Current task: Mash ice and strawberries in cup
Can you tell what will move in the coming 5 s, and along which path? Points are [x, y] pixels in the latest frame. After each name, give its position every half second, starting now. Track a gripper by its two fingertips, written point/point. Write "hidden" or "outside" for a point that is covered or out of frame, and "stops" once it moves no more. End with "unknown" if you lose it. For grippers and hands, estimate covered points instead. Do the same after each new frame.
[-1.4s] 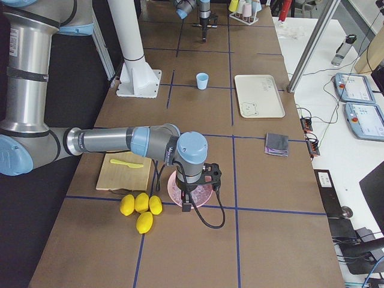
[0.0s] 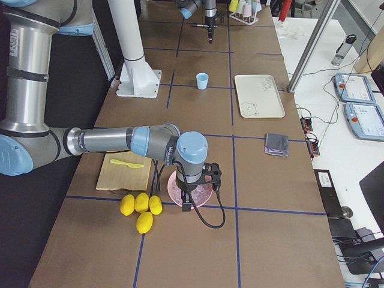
red strawberry: [211, 41] [214, 47] [208, 59] [203, 68] hidden hidden hidden hidden hidden hidden hidden
robot's left gripper: [212, 42]/[211, 44] [215, 47]/[214, 49] [208, 61]/[208, 63] [203, 69]/[203, 71] [203, 72]/[203, 75] [203, 71]/[204, 76] [202, 65]/[203, 73] [210, 40]/[208, 48] [216, 17]/[213, 24] [215, 13]/[212, 19] [214, 18]/[212, 23]

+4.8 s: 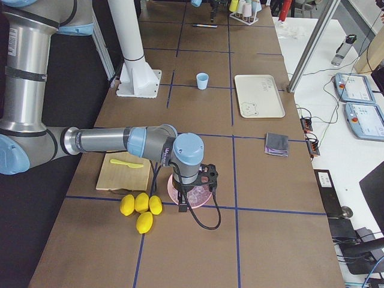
steel muddler with black tip: [205, 25] [205, 25] [205, 25] [205, 25] [205, 25] [205, 25] [208, 25] [211, 24] [215, 23] [222, 23] [220, 32]
robot's left gripper: [214, 17]/[212, 23] [214, 19]/[212, 24] [213, 20]/[212, 25] [212, 22]/[211, 26] [211, 24]/[210, 28] [210, 25]/[209, 29] [210, 25]/[209, 29] [211, 27]/[211, 28] [221, 24]/[220, 25] [229, 22]/[226, 22] [229, 28]/[225, 28]

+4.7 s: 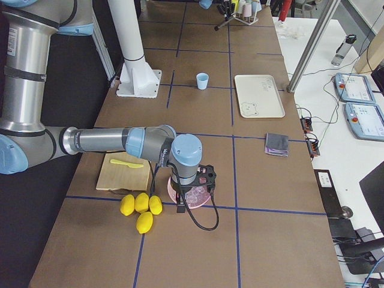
steel muddler with black tip: [226, 22] [216, 40] [206, 57] [204, 61] [206, 61] [206, 61] [205, 64] [205, 65] [205, 65] [206, 60] [206, 52]
robot's left gripper: [231, 23]/[228, 23] [223, 34]/[219, 34] [208, 53]/[203, 53] [212, 57]/[207, 57] [213, 55]/[209, 55] [209, 57]/[205, 57] [209, 59]/[205, 59] [208, 64]/[204, 64] [208, 63]/[204, 63] [211, 55]/[206, 55] [211, 48]/[206, 49]

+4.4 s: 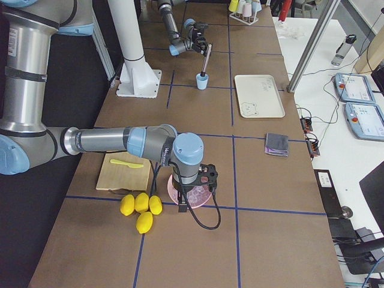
steel muddler with black tip: [206, 61] [206, 53] [206, 45] [206, 36] [207, 25] [209, 14] [210, 6] [209, 10] [208, 14] [207, 18] [206, 21]
robot's left gripper: [210, 56]/[206, 56] [211, 49]/[207, 50] [208, 39]/[204, 40] [214, 38]/[210, 39] [220, 28]/[217, 29] [222, 14]/[220, 16] [214, 7]/[213, 9] [212, 9]/[211, 11] [213, 15]/[212, 17] [213, 19]/[212, 21] [211, 24]/[210, 26]

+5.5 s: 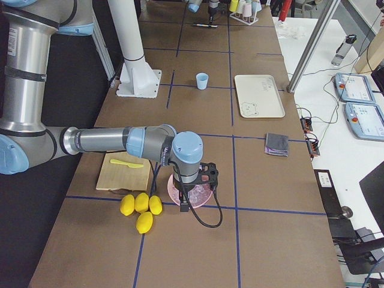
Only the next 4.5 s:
robot's left gripper: [210, 26]/[210, 28] [211, 25]/[210, 29] [212, 23]/[210, 29] [214, 21]/[212, 26] [218, 0]/[216, 6] outside stops

